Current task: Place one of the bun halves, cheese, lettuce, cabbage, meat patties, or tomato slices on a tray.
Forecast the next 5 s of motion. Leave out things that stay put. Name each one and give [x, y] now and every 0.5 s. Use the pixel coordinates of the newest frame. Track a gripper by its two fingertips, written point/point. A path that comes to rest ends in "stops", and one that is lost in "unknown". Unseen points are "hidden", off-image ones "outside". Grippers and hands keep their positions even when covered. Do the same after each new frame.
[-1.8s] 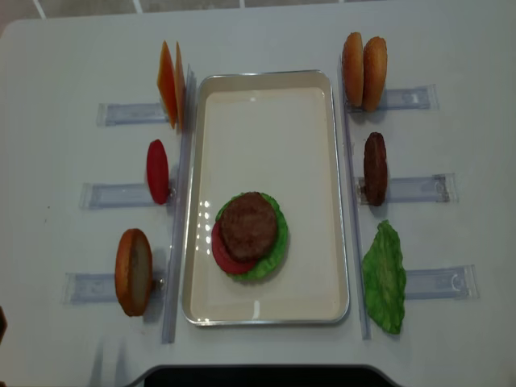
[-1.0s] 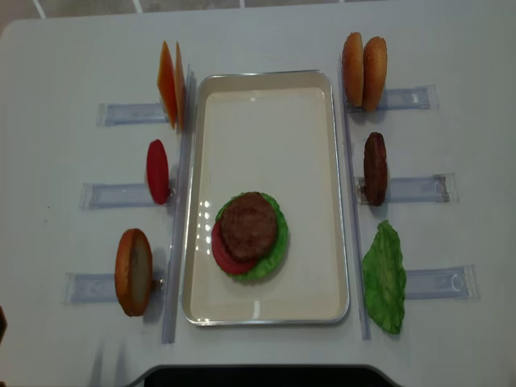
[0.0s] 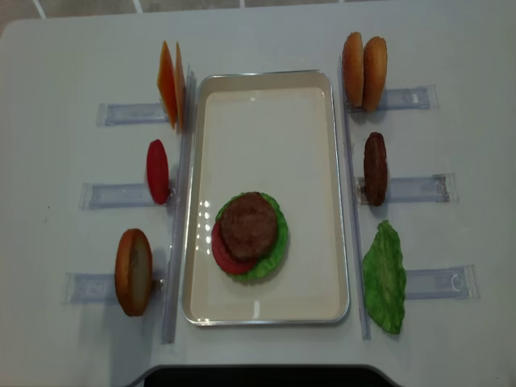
black robot gripper: outside [18, 104]/[40, 98] [47, 71]/[68, 66] [73, 42]/[94, 38] [92, 46]/[113, 42] [127, 47]/[151, 44] [160, 51]/[185, 50] [164, 67]/[189, 68] [166, 74]/[190, 76] [167, 77]/[190, 79] [169, 81]/[189, 83]

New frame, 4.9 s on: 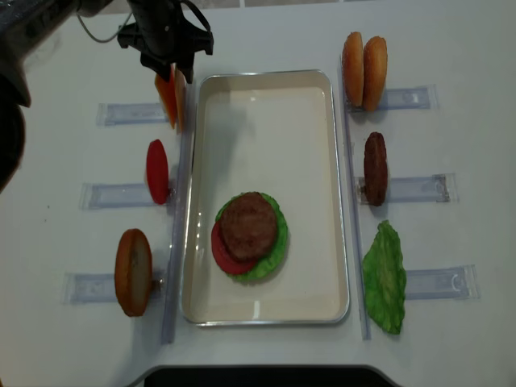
orange cheese slice: [180, 86] [178, 88] [177, 78] [180, 19] [170, 40] [109, 138] [96, 173] [142, 181] [217, 184] [235, 195] [224, 203]
black robot gripper: [168, 80]/[190, 82] [174, 85]/[180, 87] [173, 73]/[178, 75] [173, 10]/[179, 11] [162, 31]/[167, 31] [97, 140]/[103, 138] [86, 182]/[91, 179] [130, 189]/[135, 186] [202, 190]/[206, 187] [219, 202]/[223, 198] [207, 208]/[211, 204]

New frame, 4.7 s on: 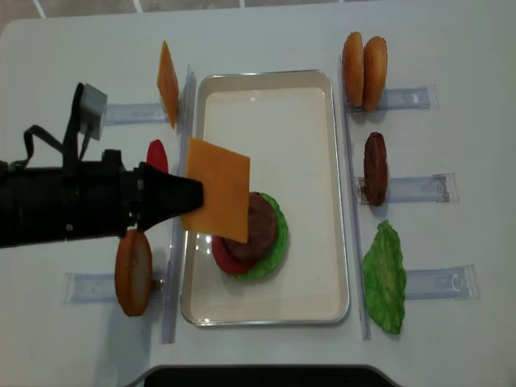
orange cheese slice: [215, 190] [230, 211] [232, 218] [235, 225] [236, 227] [237, 222] [245, 219] [248, 217] [248, 219] [248, 221] [248, 223]
black robot gripper: [199, 198]/[203, 194] [213, 216]/[217, 211] [216, 221]/[220, 216] [219, 227]/[223, 222] [221, 229]/[224, 224] [221, 224]/[225, 219] [230, 221]/[234, 216] [233, 220]/[237, 215] [234, 221]/[237, 216] [230, 226]/[238, 215] [224, 231]/[237, 212]

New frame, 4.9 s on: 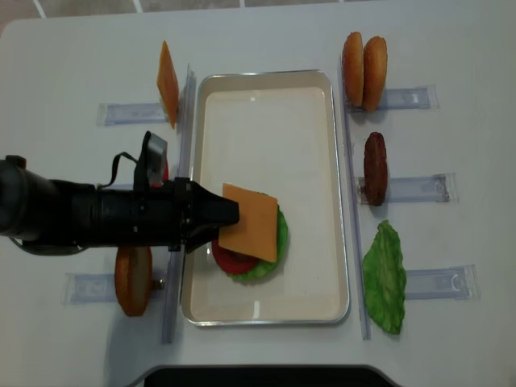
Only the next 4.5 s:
black robot gripper: [226, 231]/[239, 212] [220, 232]/[233, 214] [215, 234]/[226, 216] [197, 204]/[211, 189] [145, 170]/[166, 163] [56, 156]/[82, 151] [33, 229]/[52, 202] [19, 313]/[28, 260] [9, 374]/[12, 302] [9, 382]/[12, 310]

